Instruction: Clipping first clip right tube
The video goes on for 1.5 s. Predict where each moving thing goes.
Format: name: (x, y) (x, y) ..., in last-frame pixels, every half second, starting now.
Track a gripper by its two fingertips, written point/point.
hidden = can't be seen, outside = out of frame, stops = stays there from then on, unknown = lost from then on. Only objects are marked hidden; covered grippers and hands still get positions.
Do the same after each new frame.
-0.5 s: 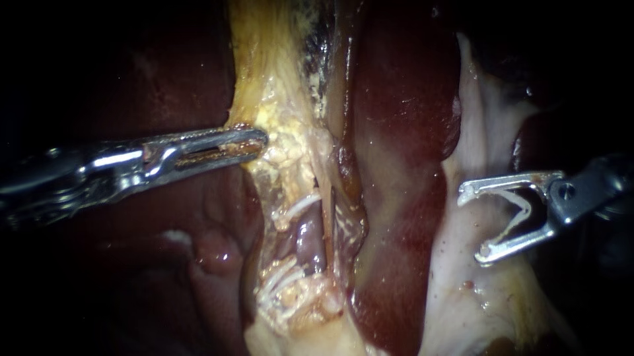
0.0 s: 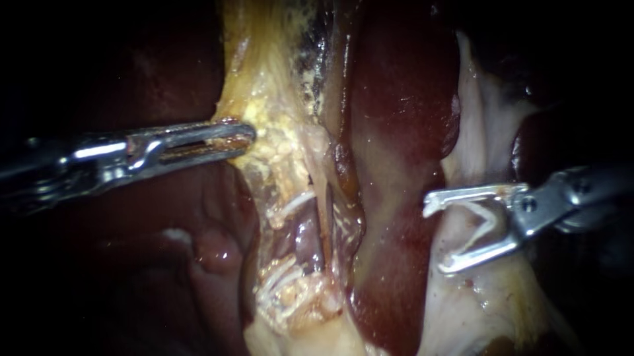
white surgical clip: (467, 229) (379, 245) (340, 247) (323, 247)
yellowish gallbladder tissue: (284, 101) (273, 100) stops
left gripper (grasping forceps): (255, 130)/(250, 142) (231, 126)/(226, 139) (229, 130)/(224, 144) (229, 132)/(224, 145)
right gripper (clip applier): (425, 199)/(441, 269) (346, 219)/(356, 283) (309, 223)/(319, 280) (292, 225)/(305, 279)

